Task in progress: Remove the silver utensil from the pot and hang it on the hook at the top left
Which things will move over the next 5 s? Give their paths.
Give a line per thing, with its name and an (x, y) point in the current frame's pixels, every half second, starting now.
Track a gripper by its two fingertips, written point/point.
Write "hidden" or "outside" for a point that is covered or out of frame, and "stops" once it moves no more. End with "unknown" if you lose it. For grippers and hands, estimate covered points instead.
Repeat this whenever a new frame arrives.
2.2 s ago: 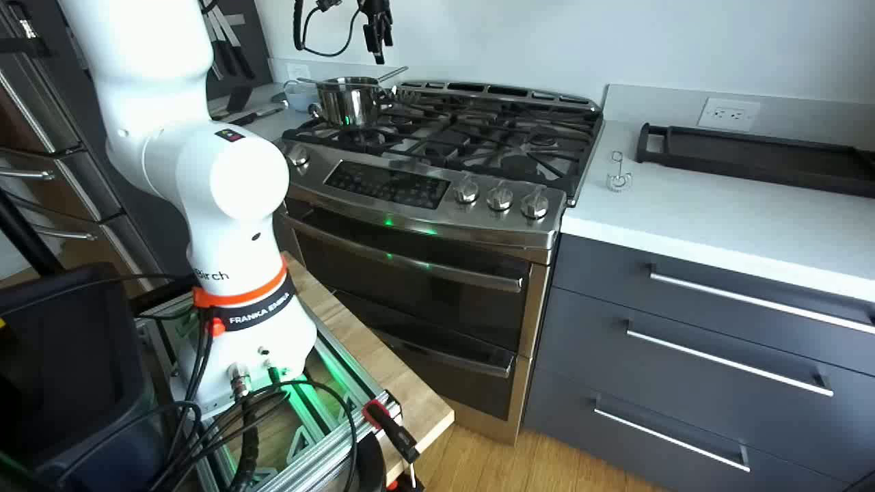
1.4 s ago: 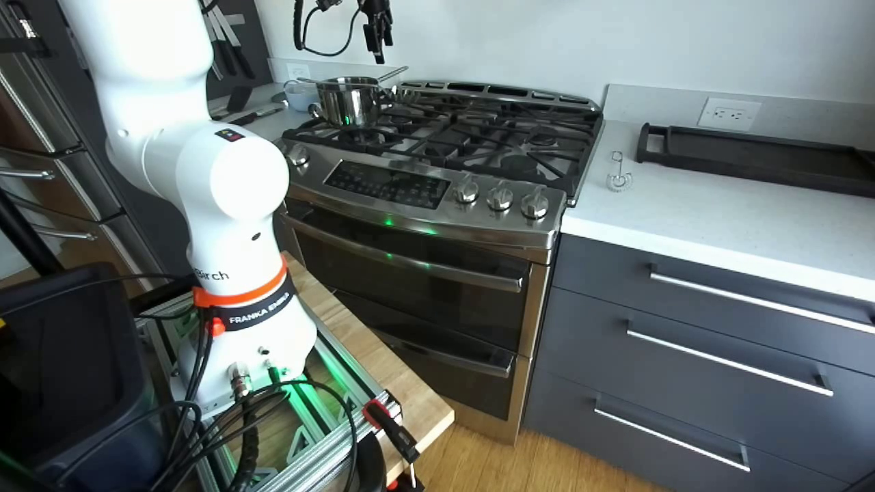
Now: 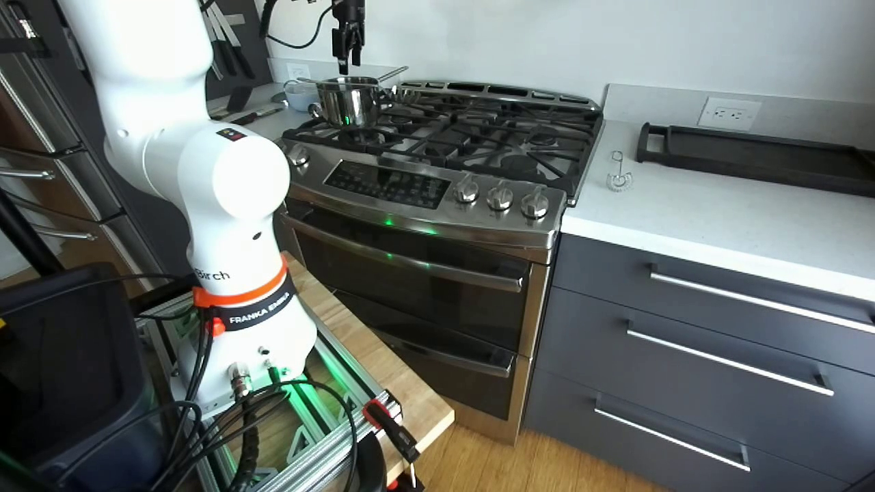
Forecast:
silver pasta server: (357, 87) (357, 87) (357, 87) (357, 87) (357, 85) (355, 71) (352, 40) (349, 19) (348, 9) (355, 5) (366, 4)
gripper: (345, 75)/(356, 66) (343, 84)/(355, 75) (346, 90)/(354, 84) (351, 93)/(353, 92) (351, 92)/(353, 91) (346, 76)/(348, 75) (337, 43)/(340, 42) (328, 13)/(331, 11) (327, 10)/(329, 9) outside outside

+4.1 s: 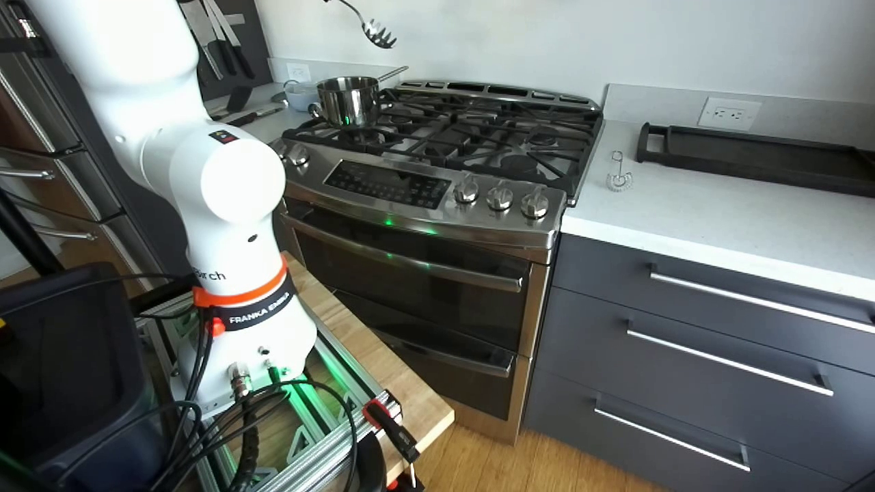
silver pasta server: (347, 7) (358, 5) (369, 3) (379, 1) hidden hidden hidden hidden hidden hidden hidden
gripper: (324, 1)/outside outside outside outside outside outside outside outside stops

